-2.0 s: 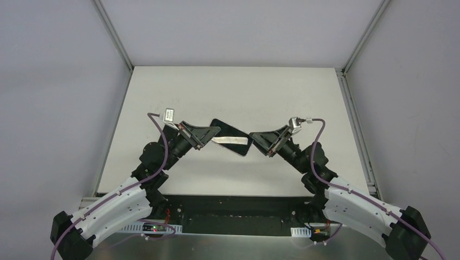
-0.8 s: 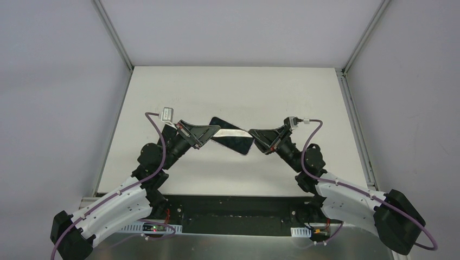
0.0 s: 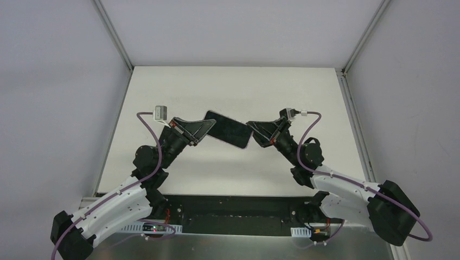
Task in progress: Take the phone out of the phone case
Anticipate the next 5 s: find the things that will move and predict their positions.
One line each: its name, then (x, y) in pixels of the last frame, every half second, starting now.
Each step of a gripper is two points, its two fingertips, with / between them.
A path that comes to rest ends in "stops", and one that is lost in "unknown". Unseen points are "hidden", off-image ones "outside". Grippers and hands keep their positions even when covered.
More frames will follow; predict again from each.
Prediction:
purple phone with black screen: (227, 129) (226, 125) (226, 124) (226, 124) (226, 127) (225, 126) (226, 122) (228, 119) (230, 120) (231, 124) (232, 130)
clear phone case: (227, 129) (226, 125) (226, 124) (226, 124) (226, 127) (225, 126) (226, 122) (228, 119) (230, 120) (231, 124) (232, 130)
robot's left gripper: (216, 120)/(216, 120) (215, 114)/(215, 114) (216, 112)/(215, 112) (215, 112)/(214, 112) (216, 113)/(215, 113) (216, 113)/(215, 113) (217, 109)/(216, 109) (220, 106)/(219, 106) (223, 105)/(222, 104) (221, 106)/(220, 106) (224, 115)/(223, 115)
robot's right gripper: (247, 122)/(246, 123) (247, 118)/(245, 119) (247, 118)/(245, 119) (247, 118)/(245, 119) (248, 120)/(241, 122) (245, 120)/(242, 121) (246, 115)/(242, 116) (249, 114)/(245, 115) (251, 115)/(247, 115) (255, 117)/(246, 118) (268, 129)/(259, 130)

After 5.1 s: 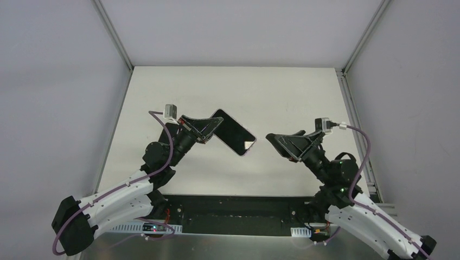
purple phone with black screen: (232, 132) (232, 138) (224, 143) stops
clear phone case: (232, 132) (232, 138) (224, 143) stops
robot's left gripper: (222, 117)/(222, 117) (222, 125)/(222, 124) (211, 131)/(211, 130) (209, 132)/(210, 131) (210, 132)/(210, 131) stops
robot's right gripper: (275, 134)/(267, 134) (263, 144)/(270, 148) (268, 148)/(271, 153) (257, 153)/(266, 159) (243, 160)/(249, 164) (248, 153)/(251, 156) (247, 153)/(250, 156) stops

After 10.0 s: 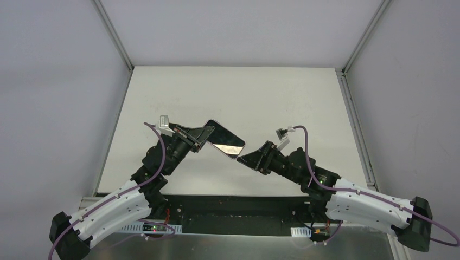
purple phone with black screen: (224, 139) (223, 140) (223, 140) (224, 141) (226, 143) (226, 143) (226, 144) (226, 144) (231, 140) (241, 133) (243, 133)
clear phone case: (224, 139) (223, 140) (223, 140) (224, 141) (226, 143) (226, 143) (226, 144) (226, 144) (231, 141) (241, 133) (243, 133)
robot's left gripper: (213, 127)/(213, 126) (214, 128)/(214, 127) (213, 128)/(214, 127) (213, 128)/(213, 127) (216, 130)/(216, 129) (217, 130)/(217, 130) (216, 130)/(216, 130) (217, 130)/(217, 130) (221, 129)/(221, 128) (234, 119)/(234, 118) (236, 118)/(236, 117)
robot's right gripper: (238, 158)/(243, 160) (237, 158)/(242, 161) (236, 158)/(242, 161) (251, 152)/(255, 155) (248, 152)/(252, 155) (247, 152)/(251, 154) (248, 151)/(251, 154) (246, 152)/(249, 155) (245, 147)/(247, 150) (247, 139)/(247, 141) (246, 140)/(246, 140)

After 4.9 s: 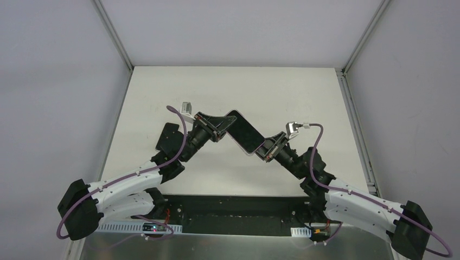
purple phone with black screen: (243, 132) (242, 135) (240, 138) (239, 139) (250, 143) (257, 150) stops
clear phone case: (243, 133) (242, 136) (240, 139) (239, 140) (250, 144) (257, 150) stops
robot's left gripper: (236, 118)/(236, 117) (234, 122)/(234, 120) (231, 125)/(232, 120) (224, 126)/(226, 121) (196, 113)/(213, 115) (226, 138)/(243, 158) (240, 143)/(251, 167) (249, 150)/(254, 169) (254, 151)/(258, 165) (257, 152)/(260, 160) (259, 154)/(260, 156)
robot's right gripper: (246, 140)/(246, 140) (246, 142)/(245, 142) (244, 144)/(244, 144) (244, 145)/(244, 146) (256, 149)/(256, 149) (257, 153)/(258, 154) stops

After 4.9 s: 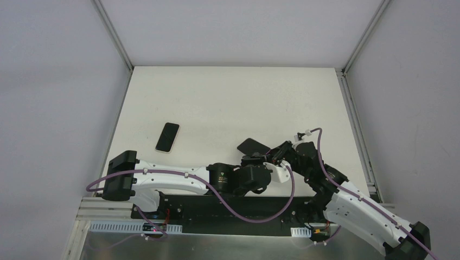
purple phone with black screen: (257, 152) (256, 151) (253, 147) (239, 142) (223, 144) (214, 149) (212, 150) (214, 151) (222, 149) (229, 147) (237, 145)
clear phone case: (257, 152) (257, 153) (259, 153) (268, 150) (278, 137) (280, 120) (275, 110) stops
robot's left gripper: (259, 153)/(260, 158) (259, 153)/(259, 154) (256, 148)/(256, 148) (244, 140)/(244, 141) (220, 146)/(221, 146) (215, 150)/(215, 151) (211, 151)/(212, 151) (213, 152)/(214, 153) (213, 152)/(214, 153) (216, 151)/(217, 151) (237, 149)/(237, 150)
robot's right gripper: (257, 155)/(258, 156) (257, 155)/(258, 156) (259, 154)/(260, 156) (264, 153)/(264, 155) (280, 142)/(280, 143) (280, 116)/(281, 118) (276, 108)/(276, 110) (275, 107)/(277, 114) (274, 107)/(276, 117) (278, 117)/(283, 132) (273, 124)/(275, 140)

